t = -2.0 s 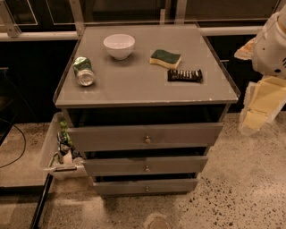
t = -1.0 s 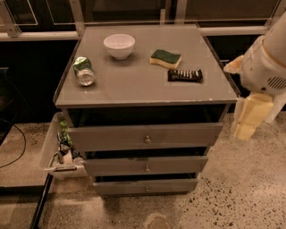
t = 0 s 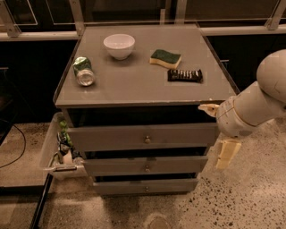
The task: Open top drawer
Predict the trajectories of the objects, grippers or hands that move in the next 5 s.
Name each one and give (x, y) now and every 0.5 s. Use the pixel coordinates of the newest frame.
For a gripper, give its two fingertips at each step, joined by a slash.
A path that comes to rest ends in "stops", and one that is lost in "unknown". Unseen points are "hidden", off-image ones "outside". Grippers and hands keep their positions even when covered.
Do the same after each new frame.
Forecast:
robot gripper with yellow fingers: (198, 107)/(220, 168) (195, 108)/(214, 167) (191, 110)/(205, 164) (190, 112)/(203, 163) (188, 111)/(202, 162) (185, 111)/(198, 161) (182, 112)/(196, 161) (180, 114)/(193, 162) (177, 115)/(191, 163) (177, 119)/(185, 152) (177, 123)/(180, 142)

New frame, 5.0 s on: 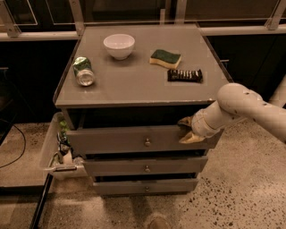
grey drawer with knob: (145, 121) (145, 122) (145, 124) (145, 126) (145, 127) (145, 128) (145, 132) (146, 135) (146, 135) (145, 136) (146, 138)
robot gripper with yellow fingers: (177, 123)/(180, 142) (178, 126)/(180, 143) (178, 128)/(180, 145) (179, 130)/(182, 147) (182, 131)/(185, 152) (185, 132)/(188, 156) (187, 137)/(189, 153) (188, 141)/(190, 157) (187, 141)/(189, 157) (185, 143)/(189, 164) (181, 144)/(188, 175)

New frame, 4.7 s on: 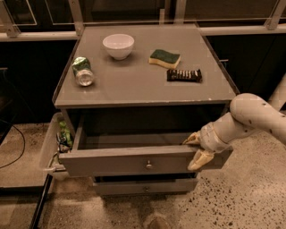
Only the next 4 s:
grey drawer with knob: (145, 136) (146, 139) (146, 144) (147, 152) stops
robot gripper with yellow fingers: (182, 144)/(189, 169) (180, 145)/(188, 177) (183, 152)/(191, 182) (190, 163)/(195, 184) (192, 166)/(197, 184) (192, 166)/(197, 184) (191, 155)/(205, 193) (189, 136)/(212, 196) (187, 116)/(211, 180)

